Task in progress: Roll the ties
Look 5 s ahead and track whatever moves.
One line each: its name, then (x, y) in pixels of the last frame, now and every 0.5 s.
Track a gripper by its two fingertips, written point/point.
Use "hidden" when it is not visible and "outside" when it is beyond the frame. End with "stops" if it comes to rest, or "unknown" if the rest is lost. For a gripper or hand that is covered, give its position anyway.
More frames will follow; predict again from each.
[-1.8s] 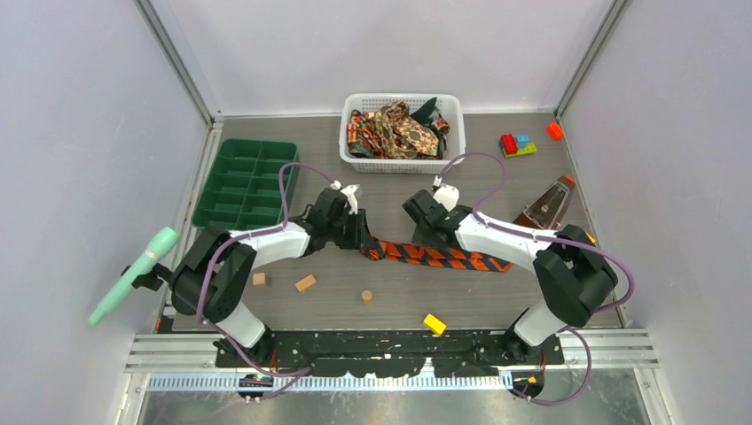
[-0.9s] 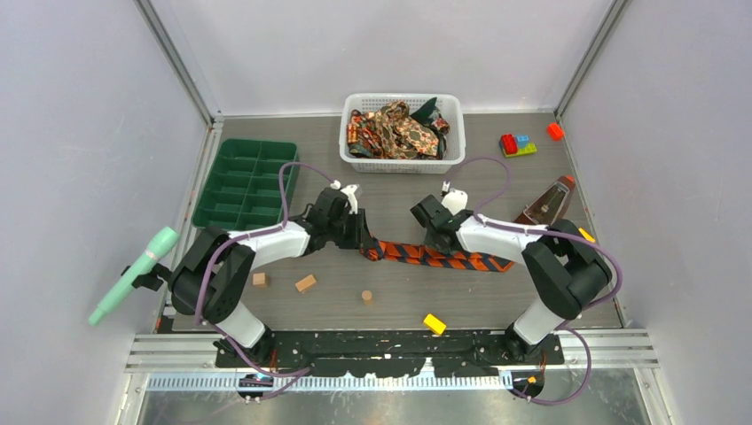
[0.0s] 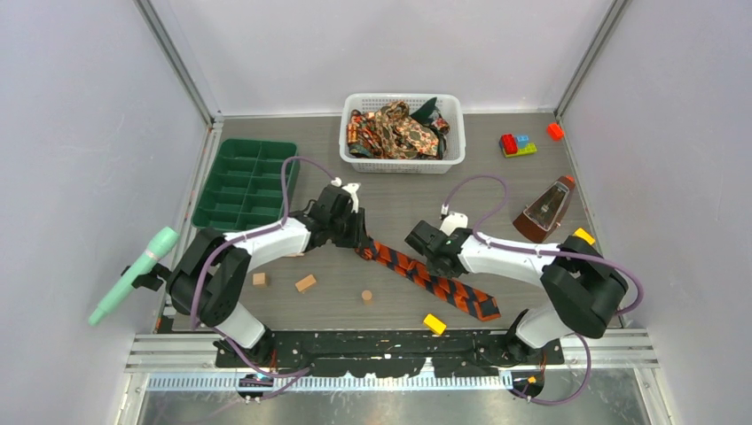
robot's left gripper: (361, 242)/(368, 243) (360, 237)/(368, 240) (364, 236)/(371, 240) (371, 238)/(377, 243) (375, 239)/(387, 252) (380, 245)/(392, 257) (387, 251)/(397, 260) (388, 250)/(397, 259) (378, 230)/(394, 240) (300, 230)/(330, 226) (290, 243)/(320, 236)
robot's right gripper: (438, 269)/(442, 270) (439, 266)/(443, 267) (445, 259)/(449, 261) (460, 256)/(466, 258) (469, 259)/(477, 263) (472, 260)/(479, 264) (472, 260)/(480, 264) (473, 260)/(481, 263) (462, 247)/(488, 258) (386, 247)/(418, 237) (358, 251)/(383, 231)

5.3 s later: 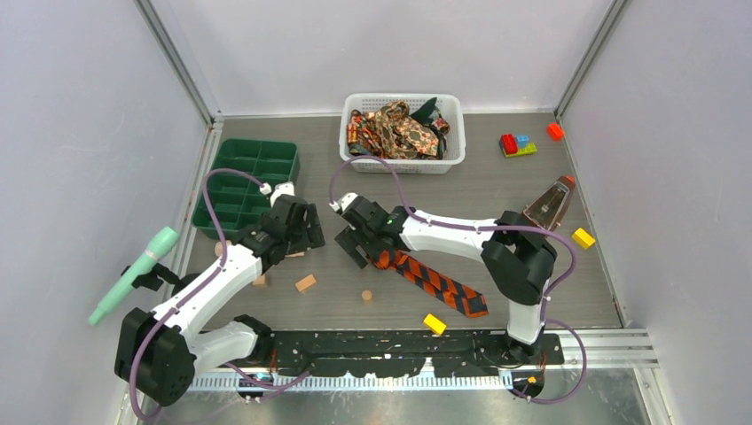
robot's right gripper: (360, 258)/(383, 235) (367, 260)/(389, 238) (372, 264)/(392, 246) (373, 261)/(385, 250) (371, 263)/(383, 251) (364, 268)/(373, 256) (358, 276)/(378, 251) (373, 251)/(402, 244) (414, 291)/(417, 292) (418, 298)/(418, 298) (428, 292)/(428, 292)

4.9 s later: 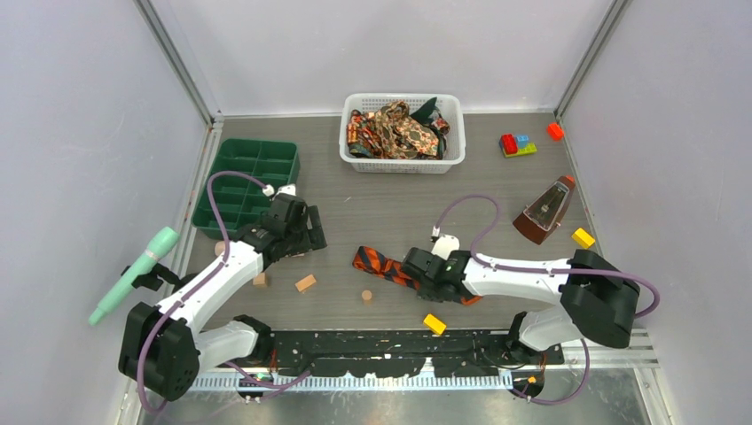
robot's left gripper: (294, 247)/(323, 240) (299, 248)/(327, 242) (304, 247)/(332, 242) (326, 247)/(350, 242) (333, 248)/(355, 243) (340, 254)/(361, 249) (343, 257)/(364, 251) (345, 260)/(365, 254) (349, 265)/(368, 259) (356, 264)/(372, 258) (359, 263)/(369, 259)
robot's right gripper: (427, 293)/(428, 293) (437, 278)/(438, 278) (408, 264)/(418, 266) (384, 255)/(390, 257) (382, 256)/(383, 257) (381, 257)/(382, 257) (379, 248)/(388, 251) (382, 259)/(386, 261) (377, 261)/(380, 262) stops

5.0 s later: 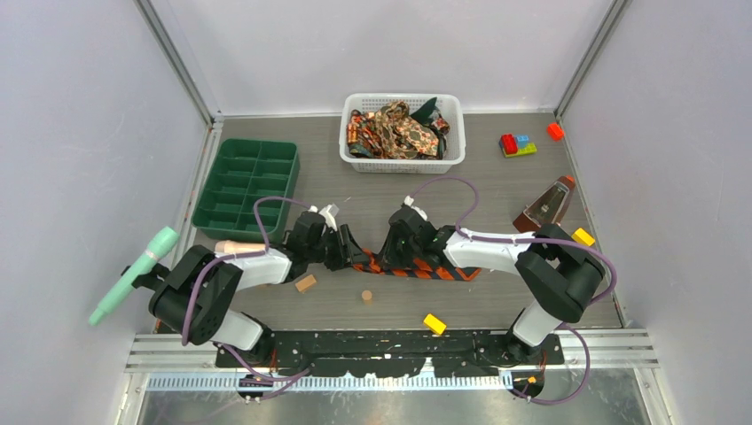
robot's left gripper: (359, 263)/(369, 259) (359, 261)/(371, 259) (346, 252)/(360, 251) (342, 247)/(356, 248) (349, 240)/(362, 245) (359, 236)/(369, 241) (370, 240)/(380, 248) (374, 242)/(389, 253) (382, 247)/(394, 255) (381, 247)/(399, 260) (386, 239)/(408, 252)
robot's right gripper: (376, 261)/(380, 263) (393, 256)/(401, 258) (417, 265)/(422, 266) (426, 269)/(429, 270) (422, 260)/(425, 261) (448, 247)/(450, 248) (468, 250)/(473, 252) (468, 251)/(474, 254) (468, 252)/(475, 255) (467, 252)/(475, 256) (477, 246)/(489, 252)

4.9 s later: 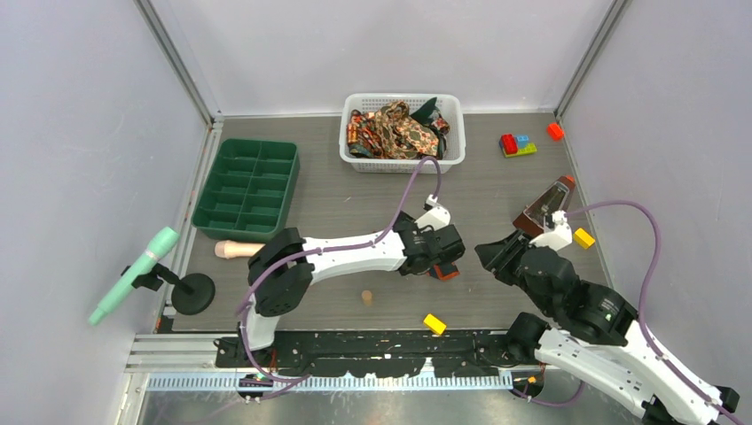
robot's left gripper: (386, 240)/(408, 254) (335, 215)/(365, 220) (292, 239)/(328, 235) (296, 241)/(331, 236) (294, 242)/(330, 237) (293, 242)/(327, 236) (292, 242)/(326, 235) (311, 237)/(343, 231) (337, 238)/(363, 233) (345, 245)/(366, 239) (350, 246)/(369, 241)
robot's right gripper: (476, 247)/(486, 252) (428, 247)/(460, 250) (375, 249)/(401, 230) (369, 257)/(386, 231) (375, 260)/(388, 238) (378, 254)/(385, 242) (367, 268)/(380, 244) (368, 237)/(394, 221) (389, 246)/(404, 250) (390, 247)/(394, 248) (384, 252)/(385, 252)

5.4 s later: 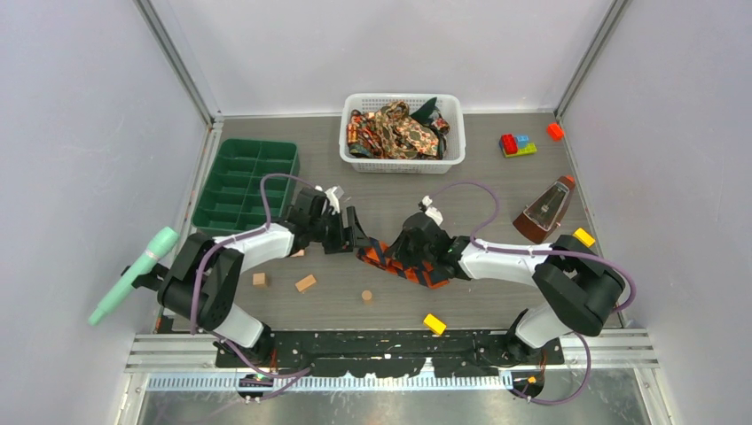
robot's left gripper: (353, 249)/(371, 245) (362, 254)/(380, 251) (369, 257)/(386, 255) (377, 257)/(388, 256) (371, 250)/(384, 252) (367, 243)/(380, 249) (367, 242)/(379, 252) (369, 245)/(385, 260) (376, 246)/(393, 262) (384, 251)/(401, 267) (390, 259)/(404, 273)
robot's right gripper: (386, 254)/(387, 254) (391, 256)/(392, 256) (396, 261)/(397, 262) (398, 264)/(400, 265) (413, 254)/(421, 258) (438, 246)/(447, 249) (460, 243)/(471, 248) (468, 245)/(480, 251) stops

